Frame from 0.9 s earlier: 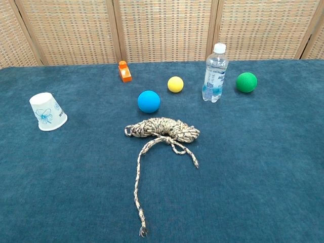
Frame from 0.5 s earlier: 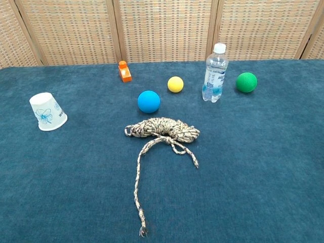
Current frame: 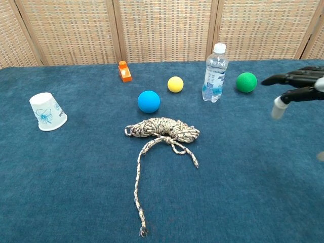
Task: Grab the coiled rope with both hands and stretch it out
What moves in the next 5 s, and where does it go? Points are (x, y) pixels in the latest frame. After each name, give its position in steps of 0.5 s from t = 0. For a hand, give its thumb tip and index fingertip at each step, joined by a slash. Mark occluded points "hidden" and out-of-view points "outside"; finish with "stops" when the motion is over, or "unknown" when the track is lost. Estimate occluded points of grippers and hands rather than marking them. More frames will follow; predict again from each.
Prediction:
left robot hand: outside outside outside outside outside outside outside outside outside (57, 170)/(102, 120) (96, 191)/(131, 162)
right robot hand: (319, 156)/(276, 117) (235, 158)/(211, 144) (204, 169)/(187, 159) (195, 169)/(183, 160) (197, 164)/(186, 157) (200, 162)/(190, 157) (199, 161)/(192, 158) (194, 158)/(190, 155) (200, 153)/(196, 151) (209, 149)/(206, 147) (209, 150)/(206, 147)

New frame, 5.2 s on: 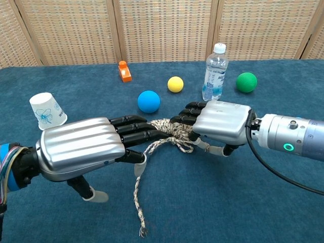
left robot hand: (106, 198)/(138, 174) (120, 201)/(140, 186) (128, 201)/(143, 192) (132, 201)/(144, 195) (134, 201)/(140, 198) (134, 201)/(139, 199) (132, 199)/(136, 197) (108, 180)/(112, 177) (64, 154)/(68, 150) (25, 139)/(29, 136) (12, 137)/(16, 134)
right robot hand: (209, 150)/(206, 147) (208, 151)/(205, 149) (207, 151)/(204, 149) (208, 152)/(204, 149) (208, 152)/(205, 150) (208, 152)/(205, 150) (209, 152)/(206, 150) (213, 150)/(210, 147) (229, 138)/(225, 136) (256, 125)/(253, 123) (271, 120)/(268, 117)

